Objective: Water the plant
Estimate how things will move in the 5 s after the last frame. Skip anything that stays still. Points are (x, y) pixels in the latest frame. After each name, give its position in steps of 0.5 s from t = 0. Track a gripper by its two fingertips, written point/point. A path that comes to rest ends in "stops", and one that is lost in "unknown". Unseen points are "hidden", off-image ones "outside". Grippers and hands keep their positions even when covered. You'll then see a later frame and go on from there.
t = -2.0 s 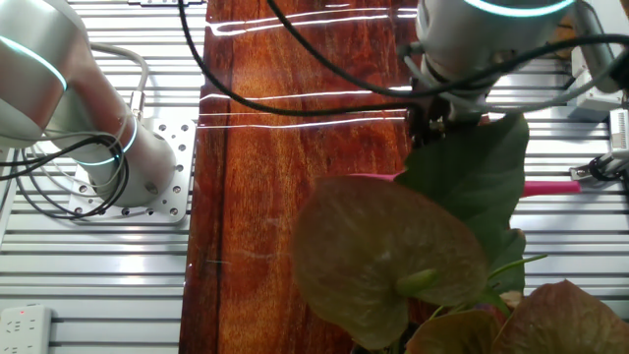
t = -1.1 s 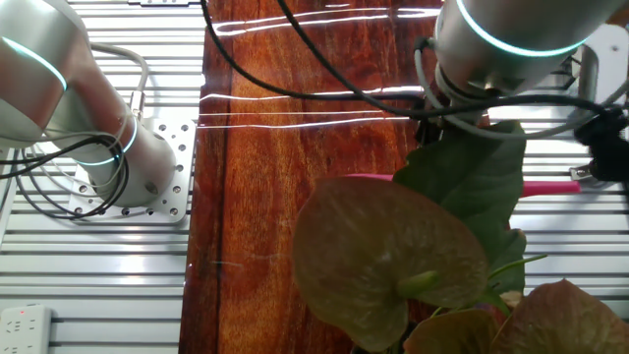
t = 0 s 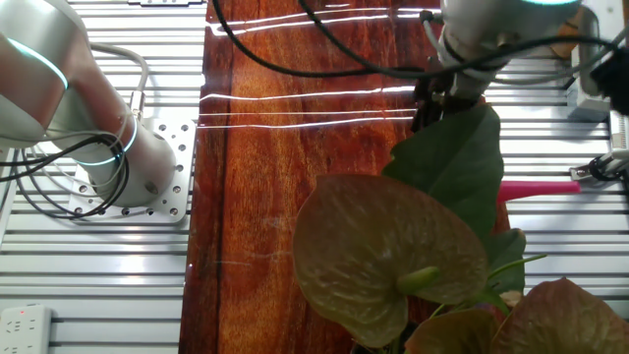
right gripper: (421, 161)/(446, 140) (416, 145)/(456, 131) (413, 135)/(467, 130) (414, 132)/(474, 133) (421, 141)/(481, 148) (424, 149)/(482, 162) (413, 158)/(467, 176) (397, 164)/(447, 188) (388, 169)/(434, 196) (391, 171)/(435, 199) (398, 175)/(441, 201)

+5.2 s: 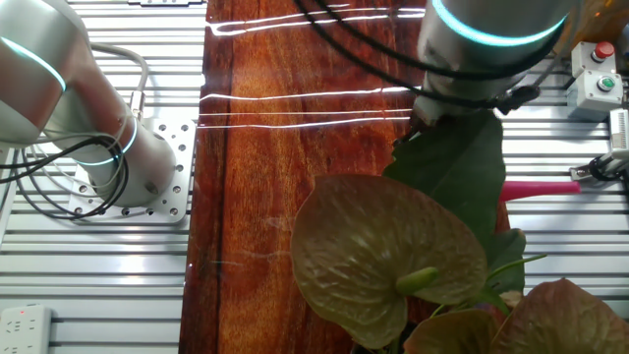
pink watering can: (438, 205) (438, 204) (438, 203) (434, 200) (434, 200) (431, 201) (430, 200) (429, 199) (427, 194) (423, 184) (425, 187)
right gripper: (401, 177)/(444, 203) (403, 183)/(447, 208) (403, 185)/(448, 208) (403, 183)/(452, 203) (403, 181)/(458, 195) (408, 179)/(454, 185) (418, 176)/(448, 179) (430, 172)/(448, 173) (432, 165)/(448, 166) (431, 151)/(447, 152) (433, 157)/(449, 158)

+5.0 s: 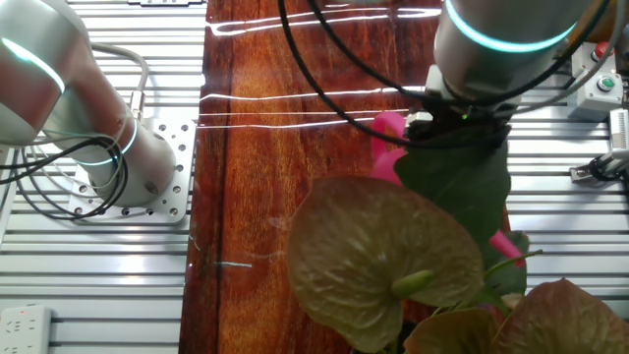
right gripper: (433, 157)/(449, 158) (431, 155)/(447, 156) (433, 152)/(449, 153) (431, 151)/(454, 153) (426, 148)/(466, 151) (414, 143)/(482, 148) (413, 143)/(482, 148) (413, 133)/(482, 138) (391, 118)/(456, 123) (373, 108)/(427, 111) (376, 110)/(429, 105)

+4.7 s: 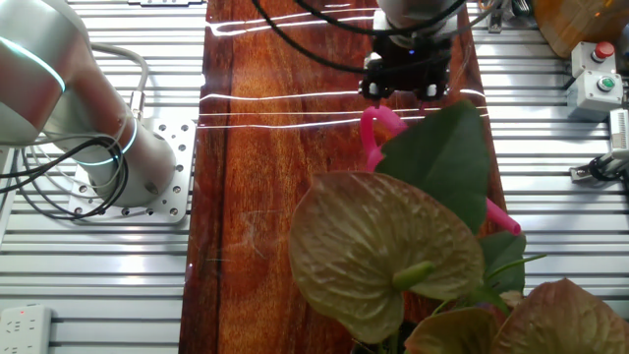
right gripper: (375, 107)/(427, 108) (376, 111)/(431, 102) (375, 115)/(430, 105) (373, 117)/(426, 108) (371, 118)/(421, 111) (378, 118)/(413, 113) (384, 117)/(406, 115) (387, 117)/(402, 116) stops

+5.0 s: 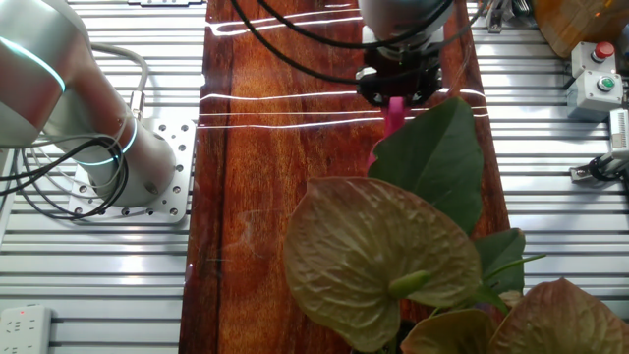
pink watering can: (415, 180) (414, 179) (414, 177) (414, 175) (412, 167) (411, 160) stops
right gripper: (389, 114)/(404, 113) (389, 112)/(404, 111) (389, 111)/(404, 110) (390, 108)/(405, 107) (395, 101)/(410, 100) (398, 96)/(413, 95) (400, 94)/(414, 93) stops

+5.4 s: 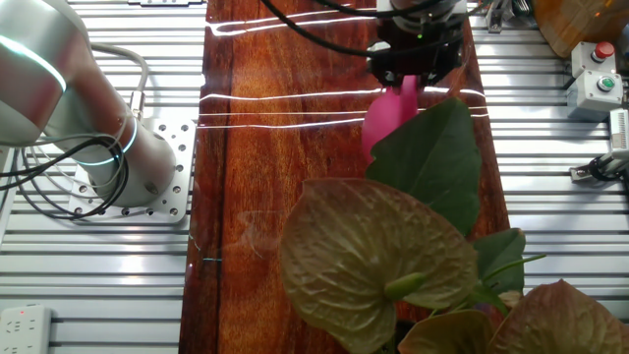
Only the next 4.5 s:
right gripper: (402, 89)/(417, 88) (402, 95)/(417, 94) (403, 91)/(418, 90) (403, 91)/(418, 90) (403, 99)/(418, 98) (409, 104)/(424, 103) stops

